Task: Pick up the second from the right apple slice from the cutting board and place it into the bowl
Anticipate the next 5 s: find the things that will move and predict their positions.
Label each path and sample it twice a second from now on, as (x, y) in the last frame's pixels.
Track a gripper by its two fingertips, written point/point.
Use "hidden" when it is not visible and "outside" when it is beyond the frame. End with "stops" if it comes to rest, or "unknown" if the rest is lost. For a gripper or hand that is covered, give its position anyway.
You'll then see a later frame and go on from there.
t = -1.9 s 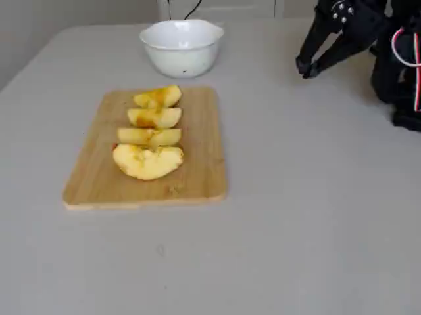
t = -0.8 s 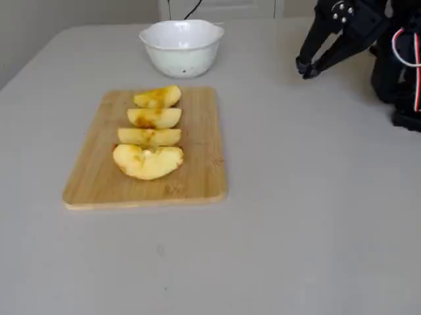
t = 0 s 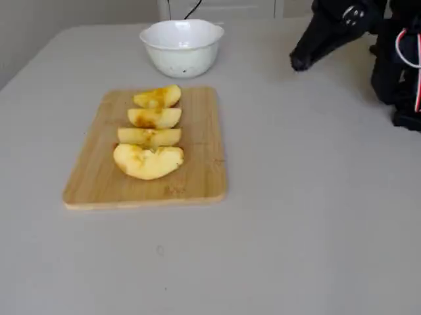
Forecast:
apple slice with brown spot: (155, 118) (155, 118) (155, 118) (155, 118) (155, 118) (155, 118) (156, 117) (154, 105) (153, 75) (159, 1) (182, 1)
black robot gripper: (295, 70)/(300, 70) (251, 34)/(255, 32) (146, 79)/(179, 64) (145, 105)/(178, 87) (146, 118)/(177, 99) (141, 128)/(171, 108) (146, 130)/(169, 110) (143, 116)/(163, 98) (139, 82)/(159, 69) (140, 2)/(160, 0) outside

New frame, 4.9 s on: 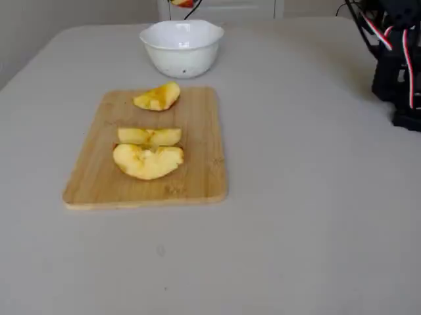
black robot gripper: outside outside outside outside (305, 51)/(309, 56) (302, 61)/(307, 67) (300, 70)/(305, 76) stops

